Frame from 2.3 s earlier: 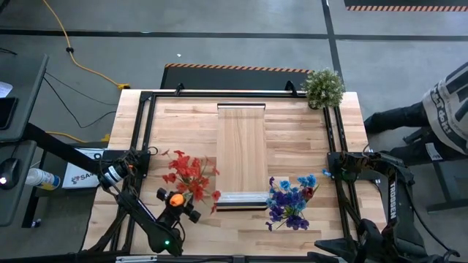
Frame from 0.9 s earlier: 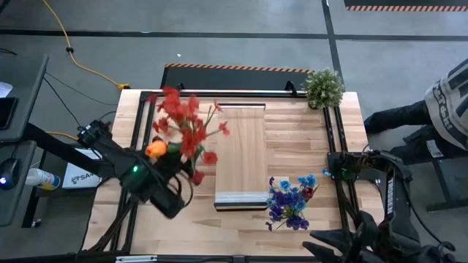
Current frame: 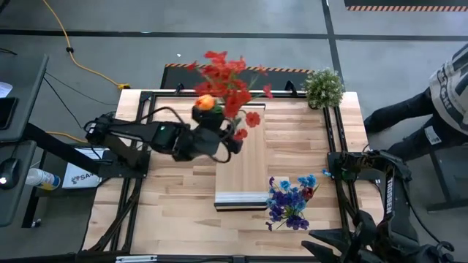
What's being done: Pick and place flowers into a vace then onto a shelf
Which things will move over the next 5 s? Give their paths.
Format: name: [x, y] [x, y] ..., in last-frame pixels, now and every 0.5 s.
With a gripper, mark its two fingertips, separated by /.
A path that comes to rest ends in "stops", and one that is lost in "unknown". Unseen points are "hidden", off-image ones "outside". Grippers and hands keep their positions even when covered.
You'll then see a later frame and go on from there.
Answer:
glass vase with red flowers: [227, 95] [251, 94] [249, 96] [244, 96] [238, 93] [238, 91] [240, 92] stops
robot's left gripper: [229, 109]/[239, 116] [244, 110]/[253, 118] [238, 114]/[247, 121] [238, 111]/[247, 118] [236, 109]/[245, 115] [237, 105]/[245, 111] [238, 108]/[246, 114] [237, 108]/[246, 115] [236, 108]/[246, 116] [235, 107]/[247, 118] [234, 114]/[248, 129]
robot's right gripper: [303, 242]/[307, 232] [308, 247]/[312, 238] [309, 249]/[314, 239] [309, 248]/[313, 239] [306, 245]/[310, 236] stops

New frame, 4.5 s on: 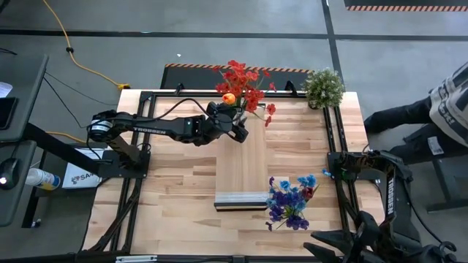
robot's left gripper: [235, 107]/[247, 118] [234, 114]/[248, 129] [224, 124]/[238, 140] [207, 147]/[217, 166] [197, 159]/[205, 180] [193, 157]/[201, 178] [192, 156]/[202, 175] [192, 156]/[203, 174] [192, 156]/[204, 174] stops
robot's right gripper: [305, 243]/[309, 234] [305, 243]/[309, 234] [305, 243]/[309, 234] [291, 228]/[295, 220] [297, 176]/[303, 166] [318, 140]/[325, 130] [321, 122]/[328, 112] [338, 91]/[345, 82] [339, 104]/[341, 95] [339, 114]/[340, 106] [329, 133]/[330, 127]

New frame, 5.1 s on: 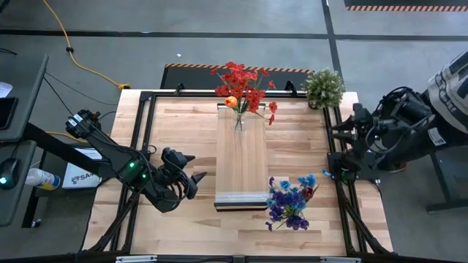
robot's left gripper: [195, 157]/[207, 173] [195, 157]/[207, 173] [195, 157]/[207, 173] [194, 156]/[207, 173] [195, 160]/[206, 178] [194, 164]/[204, 183] [194, 167]/[204, 186] stops
robot's right gripper: [328, 136]/[329, 130] [326, 154]/[327, 149] [327, 173]/[327, 168] [318, 190]/[318, 187] [308, 204]/[308, 201] [304, 202]/[304, 198] [302, 200]/[302, 195] [304, 206]/[305, 202] [302, 205]/[302, 198] [302, 208]/[302, 195] [301, 210]/[300, 194]

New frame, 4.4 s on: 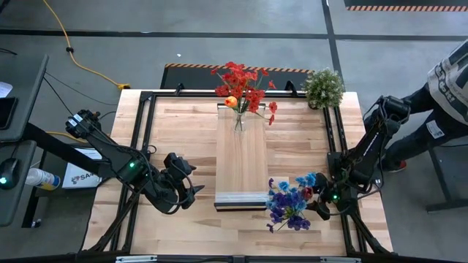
robot's right gripper: [302, 208]/[302, 195] [301, 210]/[300, 194] [304, 216]/[301, 199] [297, 217]/[294, 200] [293, 220]/[290, 203] [291, 219]/[288, 202] [290, 219]/[287, 202] [289, 221]/[286, 204] [283, 223]/[281, 205] stops

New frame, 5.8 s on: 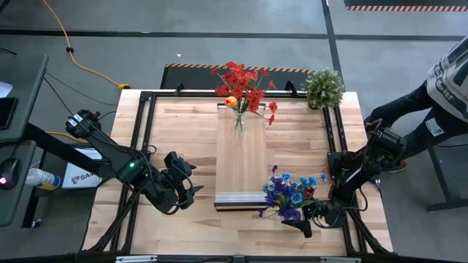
glass vase with blue and purple flowers: [287, 197] [288, 193] [289, 190] [289, 186] [289, 181] [294, 175] [301, 165] [308, 151] [296, 147] [261, 154] [260, 152]
robot's left gripper: [196, 167]/[204, 187] [196, 167]/[204, 187] [196, 167]/[204, 187] [196, 167]/[204, 187] [196, 167]/[204, 187] [196, 167]/[204, 187] [195, 172]/[202, 192] [195, 173]/[202, 193] [195, 173]/[202, 193] [194, 175]/[201, 195] [187, 174]/[195, 193]
robot's right gripper: [281, 223]/[280, 206] [281, 222]/[280, 205] [280, 219]/[279, 203] [278, 216]/[278, 203] [278, 210]/[278, 203] [279, 208]/[280, 201] [286, 198]/[286, 190] [293, 187]/[294, 177] [280, 174]/[283, 163] [253, 177]/[255, 165] [249, 173]/[252, 163]

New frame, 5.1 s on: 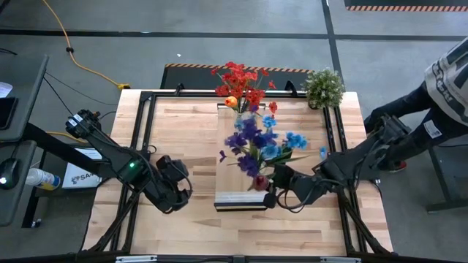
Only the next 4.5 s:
glass vase with blue and purple flowers: [260, 152] [263, 145] [253, 150] [249, 150] [245, 151] stops
robot's left gripper: [185, 173]/[193, 192] [175, 170]/[185, 188] [171, 168]/[182, 185] [171, 168]/[182, 185] [171, 168]/[182, 185] [171, 169]/[182, 186] [171, 169]/[182, 186] [171, 169]/[182, 186] [171, 168]/[182, 185] [165, 158]/[176, 175]
robot's right gripper: [248, 172]/[252, 162] [245, 168]/[249, 159] [238, 174]/[241, 165] [235, 175]/[238, 167] [233, 178]/[237, 169] [233, 179]/[237, 169] [233, 183]/[236, 171] [233, 185]/[238, 169] [244, 184]/[248, 168] [261, 180]/[265, 165]

